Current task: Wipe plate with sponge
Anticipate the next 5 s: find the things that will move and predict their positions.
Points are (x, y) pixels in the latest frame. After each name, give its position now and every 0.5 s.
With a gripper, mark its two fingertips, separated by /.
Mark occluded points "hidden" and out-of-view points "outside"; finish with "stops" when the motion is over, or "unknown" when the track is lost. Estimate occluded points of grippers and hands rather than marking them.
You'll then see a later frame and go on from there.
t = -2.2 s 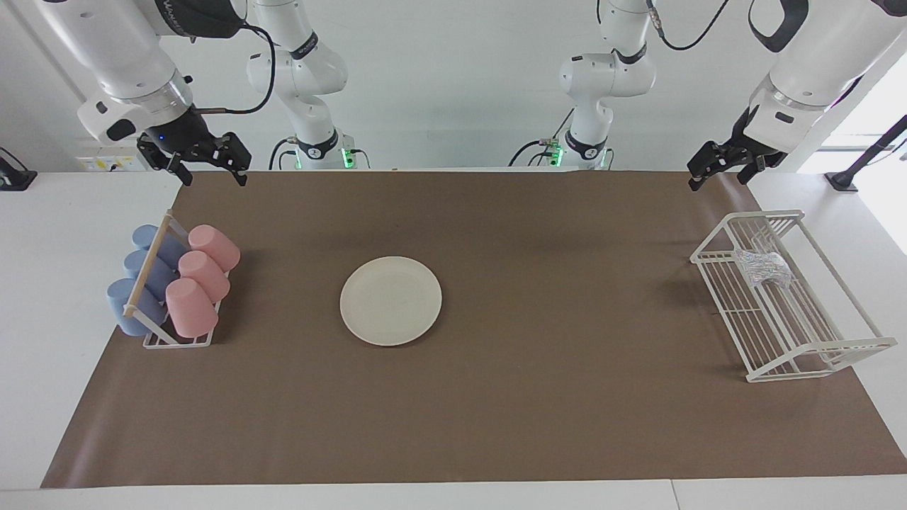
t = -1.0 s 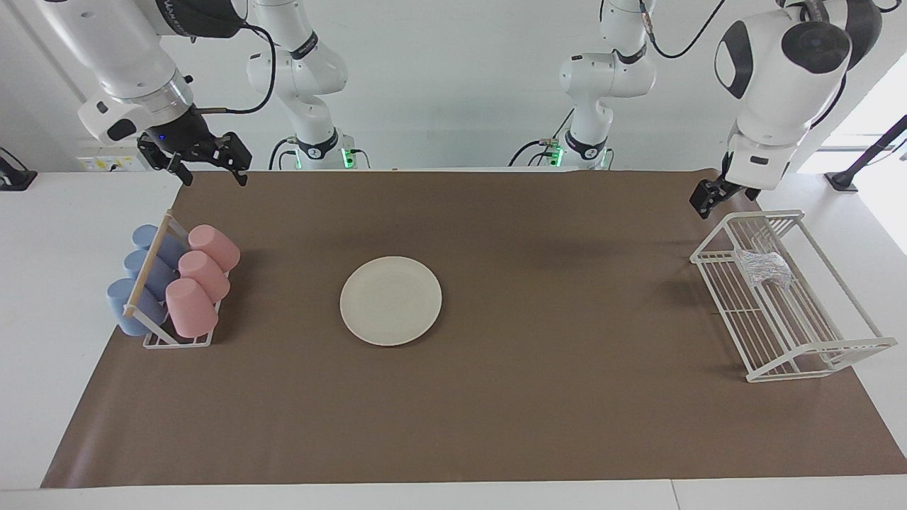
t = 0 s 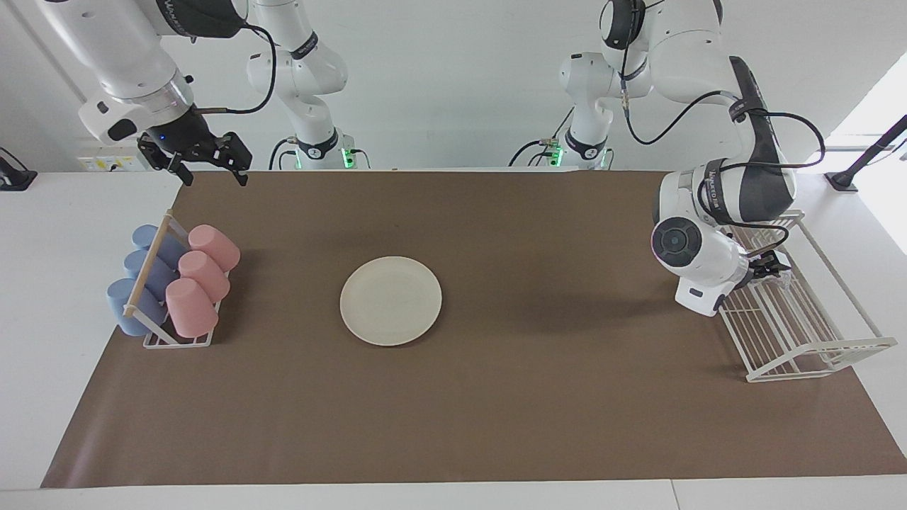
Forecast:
silver mesh sponge: (762, 266) (762, 266) (756, 263) (705, 243) (657, 218) (610, 195) (546, 178) (507, 159) (490, 146) stops
robot's left gripper: (729, 288)/(777, 272) (741, 278)/(766, 269) (753, 274)/(756, 273) (728, 256)/(730, 255) (674, 215)/(676, 214) (628, 198)/(629, 198) (571, 177)/(571, 178) (520, 152)/(520, 154) (507, 143)/(507, 145) stops
robot's right gripper: (192, 182)/(243, 183) (192, 182)/(243, 183) (192, 182)/(243, 183) (192, 182)/(243, 183) (205, 178)/(255, 183) (234, 170)/(275, 185) (293, 154)/(314, 181) (397, 114)/(409, 148) (452, 118)/(461, 148) (481, 126)/(490, 153) (479, 129)/(488, 156)

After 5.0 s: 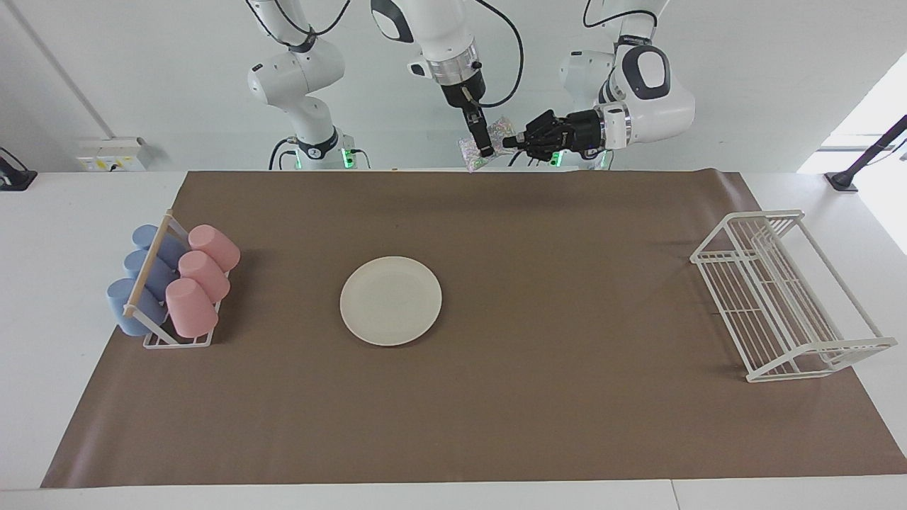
silver mesh sponge: (486, 144) (489, 143) (486, 146) (445, 216) (416, 271) (394, 285) (382, 293) (402, 293) (400, 295) (414, 288) (423, 270)
robot's left gripper: (506, 144)/(506, 145) (505, 142)/(505, 144) (506, 135)/(506, 148) (512, 129)/(512, 156) (520, 149)/(531, 171) (558, 180)/(581, 193) (588, 204)/(621, 209) stops
robot's right gripper: (479, 130)/(488, 156) (487, 147)/(488, 151) (485, 150)/(486, 152) (445, 222)/(446, 225) (410, 275)/(411, 277) (399, 290)/(400, 292) (368, 302)/(369, 304) (415, 292)/(416, 294) (370, 310)/(372, 312) (412, 293)/(413, 295) (420, 281)/(421, 283)

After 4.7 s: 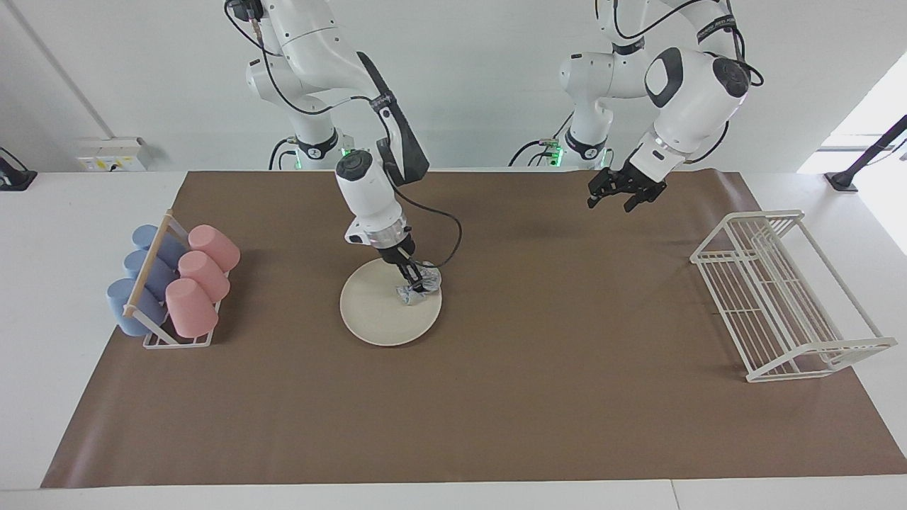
silver mesh sponge: (419, 285) (421, 254) (411, 190) (453, 160) (456, 159) (456, 159) (456, 159) (456, 159) (455, 162) (460, 165) (495, 189)
robot's left gripper: (592, 206)/(626, 209) (592, 206)/(625, 209) (585, 205)/(606, 211) (547, 180)/(555, 192) (493, 158)/(507, 177) (482, 157)/(496, 175) (479, 154)/(491, 169) (482, 161)/(482, 161) (482, 161)/(483, 161) (485, 161)/(485, 161) (522, 188)/(522, 188)
robot's right gripper: (417, 290)/(419, 292) (420, 260)/(421, 263) (413, 187)/(415, 190) (455, 163)/(456, 165) (454, 165)/(455, 167) (454, 165)/(455, 167) (453, 165)/(454, 167) (453, 165)/(454, 168) (447, 165)/(450, 174) (392, 168)/(421, 191) (292, 194)/(337, 206)

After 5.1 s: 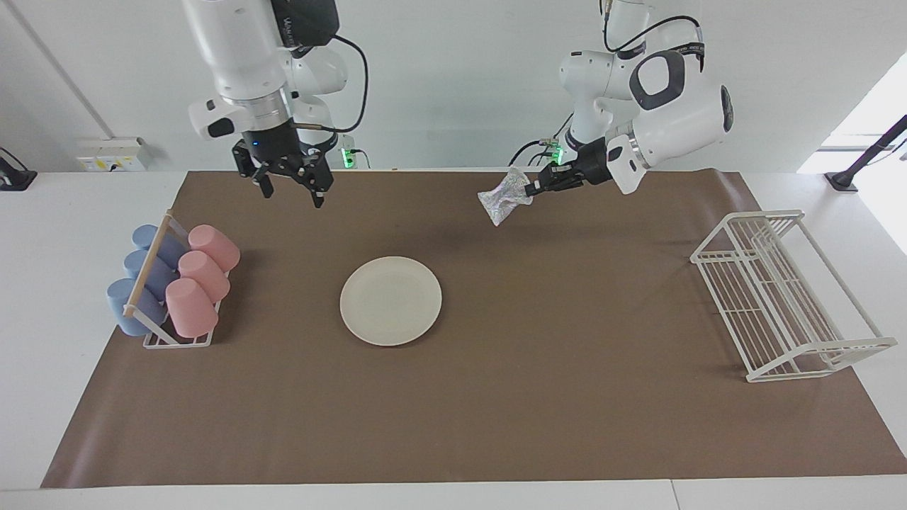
silver mesh sponge: (505, 195) (548, 211) (613, 214) (672, 214) (740, 219) (775, 244) (775, 268) (771, 275) stops
robot's left gripper: (529, 192)/(529, 192) (566, 206)/(567, 205) (622, 207)/(623, 206) (679, 203)/(680, 203) (734, 203)/(735, 202) (764, 233)/(766, 232) (760, 267)/(762, 266) (757, 271)/(758, 271) (749, 278)/(770, 268) (735, 284)/(776, 262) (720, 268)/(767, 244)
robot's right gripper: (267, 197)/(314, 205) (209, 189)/(262, 189) (177, 195)/(230, 194) (184, 195)/(235, 196) stops

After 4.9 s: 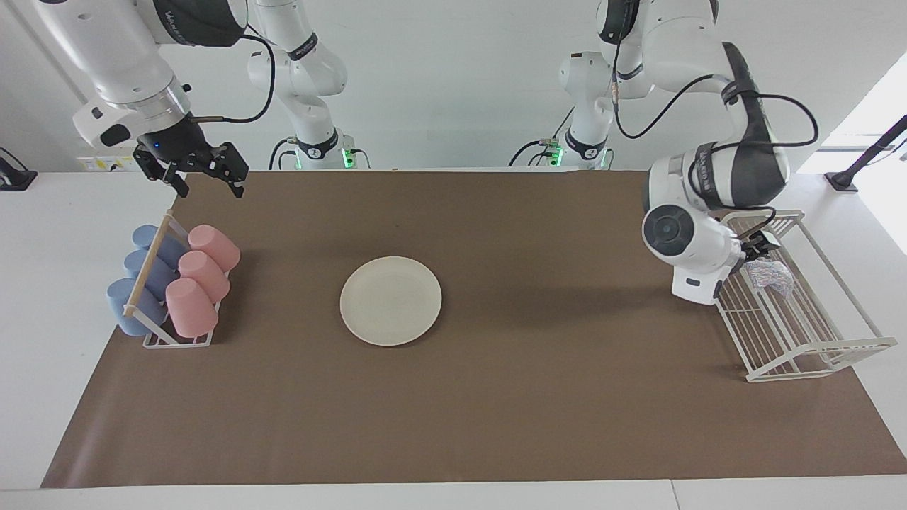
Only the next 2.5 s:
robot's left gripper: (721, 276)/(766, 253) (707, 237)/(750, 216) (700, 182)/(740, 170) (691, 185)/(731, 174) (691, 190)/(733, 179) (693, 191)/(734, 181)

